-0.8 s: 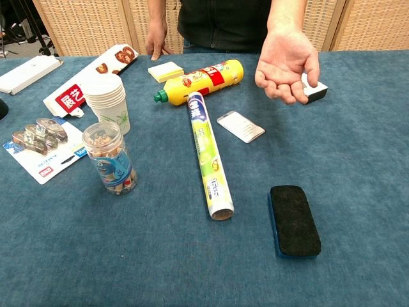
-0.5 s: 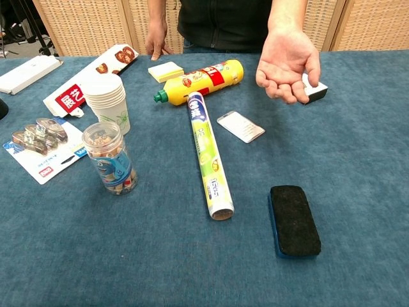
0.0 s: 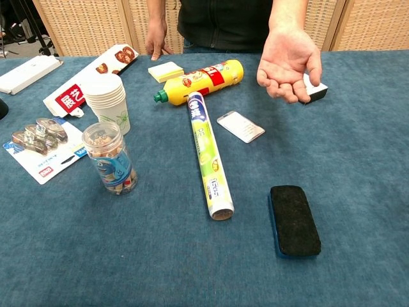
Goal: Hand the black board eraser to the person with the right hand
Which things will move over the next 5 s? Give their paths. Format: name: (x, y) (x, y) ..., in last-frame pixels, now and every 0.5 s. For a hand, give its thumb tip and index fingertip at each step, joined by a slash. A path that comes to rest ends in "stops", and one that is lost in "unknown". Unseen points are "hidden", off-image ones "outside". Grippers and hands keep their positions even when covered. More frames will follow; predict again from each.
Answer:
black board eraser: (295, 221) (295, 221) (295, 221) (295, 221) (295, 221) (306, 219) (316, 177) (326, 87) (294, 54) (288, 48) (291, 46)
robot hand: outside (408, 228)/(349, 196) (378, 239)/(304, 203) (352, 243)/(277, 214) (348, 242)/(272, 228) (332, 242)/(281, 228) (344, 206)/(295, 181) (349, 124)/(308, 69) (312, 84)/(271, 44) (313, 74)/(256, 27) (323, 70)/(251, 10)
human hand on the right: (316, 85)/(307, 101) (314, 86)/(305, 102) (314, 86)/(305, 102) (313, 86)/(304, 102) (313, 84)/(304, 100) (314, 84)/(305, 100) (315, 85)/(306, 100) (316, 85)/(307, 100) (315, 84)/(306, 100) (315, 82)/(306, 95) (315, 80)/(307, 91)

